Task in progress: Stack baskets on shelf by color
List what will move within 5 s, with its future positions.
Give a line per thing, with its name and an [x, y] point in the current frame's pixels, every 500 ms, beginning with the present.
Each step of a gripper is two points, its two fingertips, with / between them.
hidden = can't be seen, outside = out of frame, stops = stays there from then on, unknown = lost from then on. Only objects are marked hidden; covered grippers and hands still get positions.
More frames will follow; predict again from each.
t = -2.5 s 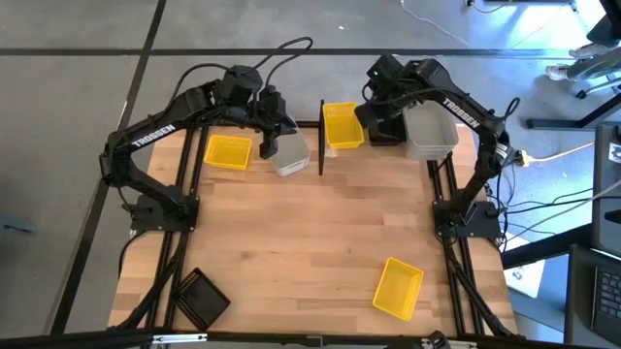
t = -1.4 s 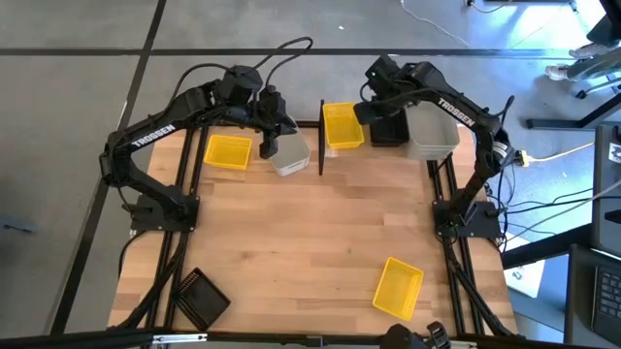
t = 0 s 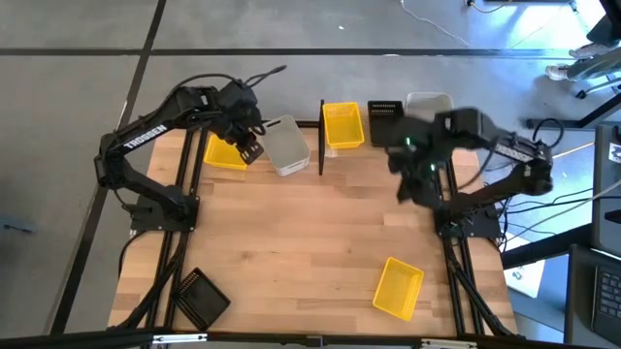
yellow plastic basket: [398, 289] [398, 289] [398, 289] [398, 289] [398, 289] [397, 293] [399, 274] [387, 203] [376, 176] [364, 150] [352, 123]
robot's left gripper: [254, 141]/[256, 144] [259, 144]/[260, 147] [263, 145]/[265, 148] [263, 145]/[265, 148] [263, 145]/[265, 148] [263, 145]/[265, 148] [264, 144]/[265, 148] [271, 145]/[272, 149] [280, 138]/[281, 141] [281, 132]/[283, 135] [281, 132]/[282, 135]
robot's right gripper: [398, 202]/[396, 198] [404, 248]/[404, 243] [394, 259]/[394, 254] [397, 260]/[398, 255] [393, 263]/[394, 258] [387, 269]/[387, 267] [385, 249]/[385, 249] [373, 179]/[373, 179] [350, 91]/[350, 91] [346, 93]/[346, 93] [347, 97]/[347, 95]

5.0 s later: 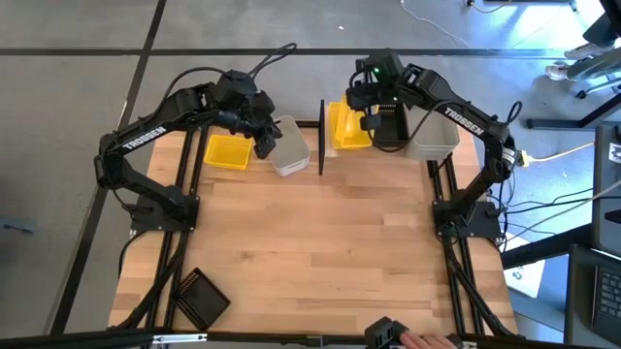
gray plastic basket: [285, 145] [285, 145] [285, 145] [285, 145] [285, 145] [285, 145] [285, 145] [284, 146] [284, 152] [290, 176] [303, 213]
robot's left gripper: [281, 132]/[282, 135] [281, 132]/[282, 135] [270, 126]/[272, 129] [276, 156]/[276, 160] [280, 163]/[280, 166] [279, 165]/[279, 168] [280, 166]/[280, 170] [281, 169]/[281, 173] [282, 177]/[282, 177] [284, 203]/[284, 203] [283, 238]/[283, 238]
robot's right gripper: [347, 97]/[347, 95] [344, 91]/[344, 84] [362, 112]/[363, 105] [370, 136]/[369, 129] [370, 136]/[369, 130] [370, 137]/[370, 130] [370, 137]/[370, 130] [371, 137]/[370, 131] [371, 138]/[371, 131] [371, 138]/[371, 132] [375, 133]/[376, 126]

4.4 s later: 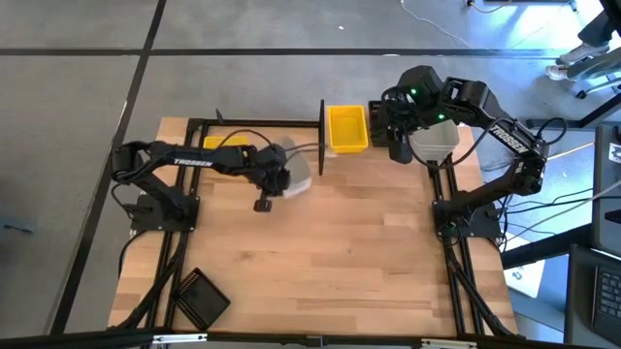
gray plastic basket: [288, 168] [299, 210] [320, 223] [318, 217] stops
robot's left gripper: [284, 194]/[284, 194] [281, 232]/[281, 232] [299, 250]/[299, 250] [305, 246]/[303, 249] [304, 227]/[303, 231] [281, 180]/[282, 184] [249, 170]/[250, 174] [240, 167]/[240, 171] stops
robot's right gripper: [371, 138]/[371, 132] [374, 135]/[374, 128] [380, 132]/[381, 125] [382, 133]/[383, 126] [391, 136]/[391, 130] [375, 158]/[375, 151] [344, 184]/[349, 182] [336, 209]/[342, 208] [336, 214]/[342, 214] stops

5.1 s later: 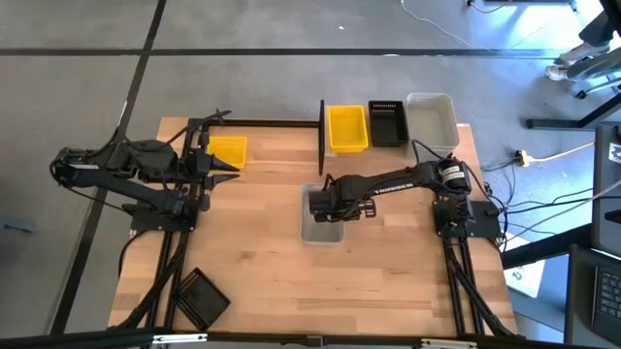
gray plastic basket: [322, 214] [313, 214] [313, 193] [348, 166] [387, 139] [408, 116] [429, 94] [440, 100] [446, 110] stops
robot's left gripper: [240, 171]/[240, 175] [240, 171]/[240, 174] [240, 171]/[240, 175] [240, 171]/[240, 175] [244, 161]/[244, 165] [266, 151]/[267, 155] [270, 143]/[272, 147] stops
robot's right gripper: [341, 217]/[346, 217] [331, 217]/[332, 217] [334, 197]/[334, 197] [348, 166]/[348, 166] [413, 140]/[413, 140] [452, 102]/[452, 102] [453, 95]/[453, 95] [450, 93]/[450, 93] [459, 122]/[459, 122] [461, 115]/[461, 115] [464, 115]/[464, 115]

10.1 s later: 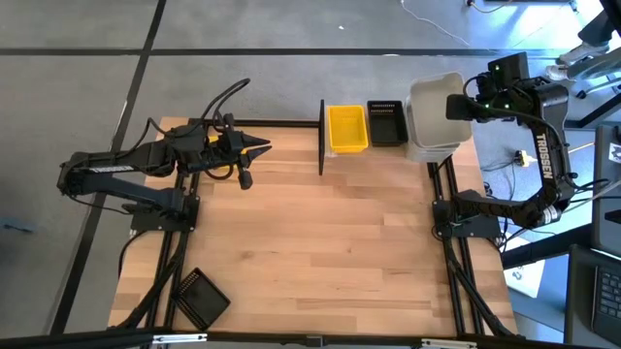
robot's right gripper: [458, 112]/[462, 112] [456, 107]/[461, 107] [456, 110]/[460, 111] [456, 110]/[460, 111] [454, 110]/[459, 111] [454, 109]/[457, 110] [453, 109]/[458, 110] [453, 109]/[455, 110] [451, 109]/[456, 109] [456, 107]/[461, 108] [456, 90]/[462, 89]

